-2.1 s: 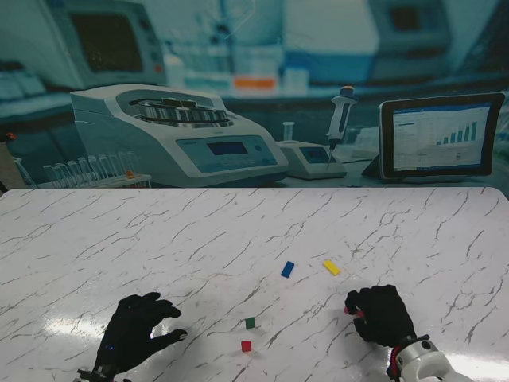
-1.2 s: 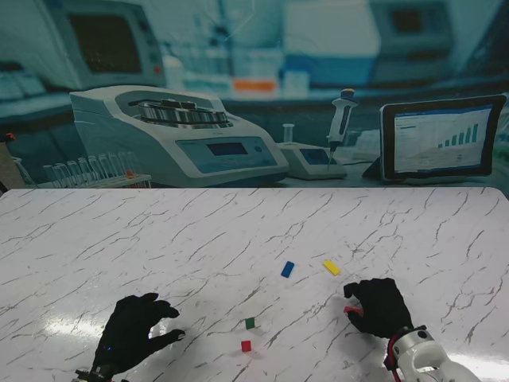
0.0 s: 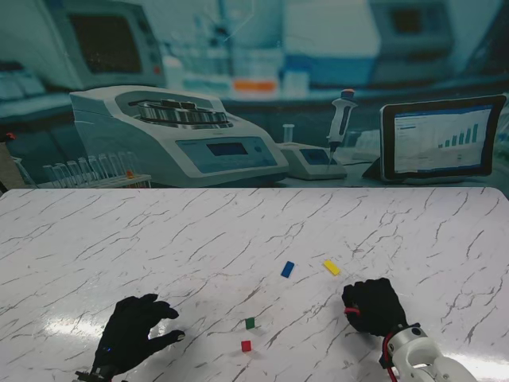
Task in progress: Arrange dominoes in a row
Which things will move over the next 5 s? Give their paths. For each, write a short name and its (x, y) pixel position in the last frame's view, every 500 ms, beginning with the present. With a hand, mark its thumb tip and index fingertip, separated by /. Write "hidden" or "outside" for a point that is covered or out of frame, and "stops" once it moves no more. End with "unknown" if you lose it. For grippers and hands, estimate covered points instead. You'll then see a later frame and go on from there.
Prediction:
pink domino: (354, 311) (352, 311) (348, 309) (342, 306) (332, 302) (310, 297) (288, 292) (267, 291) (254, 294) (250, 295) (251, 297)
right robot hand: (349, 314)/(348, 306) (348, 313)/(346, 306) (346, 312)/(343, 305) (340, 309)/(337, 301) (331, 305)/(328, 297) (310, 300)/(307, 292) (288, 295)/(286, 287) (268, 294)/(266, 286) (255, 296)/(253, 288) (251, 298)/(249, 290) (252, 300)/(250, 292)

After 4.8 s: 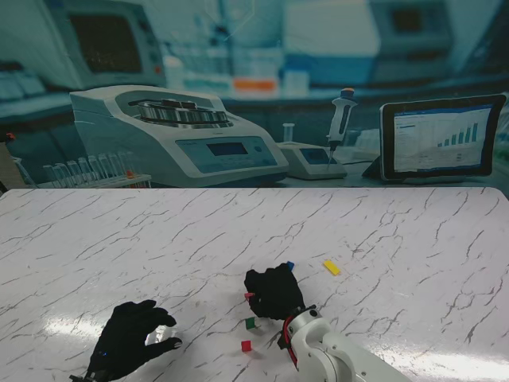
right robot hand: (251, 299)/(250, 291) (252, 301)/(251, 293) (255, 303)/(253, 293) (255, 302)/(253, 292) (254, 301)/(253, 291) (253, 300)/(252, 289) (251, 299)/(251, 286) (257, 298)/(254, 282) (279, 285)/(272, 263) (287, 279)/(276, 260) (293, 275)/(279, 259)

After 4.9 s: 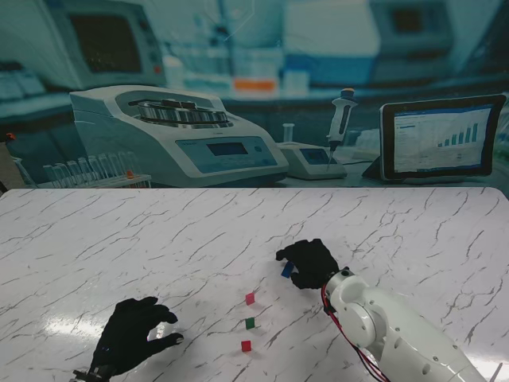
right robot hand: (293, 275)/(278, 258) (294, 273)/(280, 262) (294, 273)/(283, 265) (293, 274)/(285, 267) (292, 275)/(287, 268) (292, 275)/(287, 268) (293, 273)/(287, 267) (294, 272)/(286, 261) (293, 275)/(283, 259) (291, 279)/(284, 265) (290, 278)/(284, 268)

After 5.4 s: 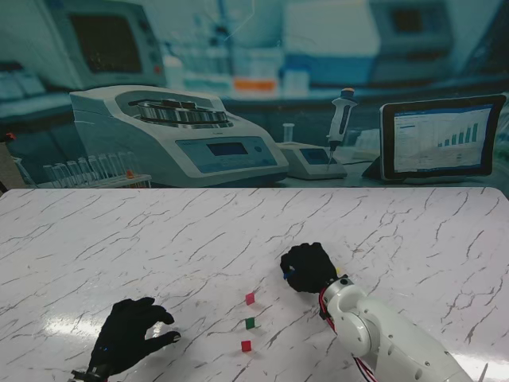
blue domino: (289, 274) (290, 274) (290, 273) (288, 269) (282, 264) (272, 267) (261, 270) (253, 273) (251, 276) stops
right robot hand: (289, 279)/(285, 270) (290, 278)/(285, 269) (290, 276)/(285, 268) (288, 272)/(284, 264) (282, 268)/(279, 260) (272, 271)/(269, 263) (261, 275)/(258, 265) (253, 278)/(250, 268) (251, 280)/(250, 271) stops

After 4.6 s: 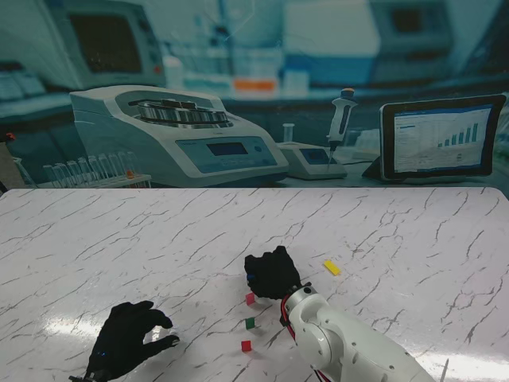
right robot hand: (251, 282)/(250, 273) (254, 282)/(250, 272) (263, 282)/(260, 264) (293, 275)/(293, 252) (317, 274)/(318, 251) (332, 275)/(335, 254) (331, 275)/(332, 255) (329, 275)/(329, 258) (329, 275)/(328, 263) (330, 277)/(328, 266) (330, 278)/(327, 268)

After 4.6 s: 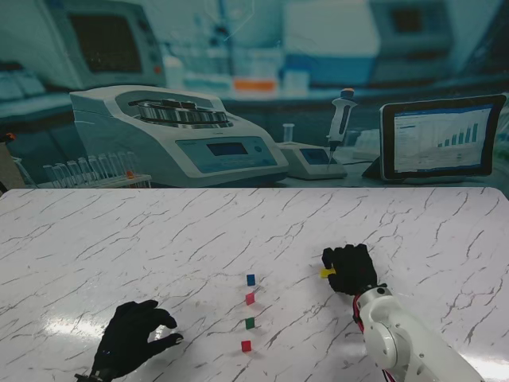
right robot hand: (330, 277)/(328, 267) (330, 278)/(327, 268) (330, 279)/(326, 269) (330, 279)/(325, 271) (328, 278)/(322, 263) (326, 279)/(318, 260) (326, 279)/(320, 268) (327, 281)/(324, 273) (329, 281)/(325, 273) (329, 283)/(323, 269) (326, 284)/(319, 270)

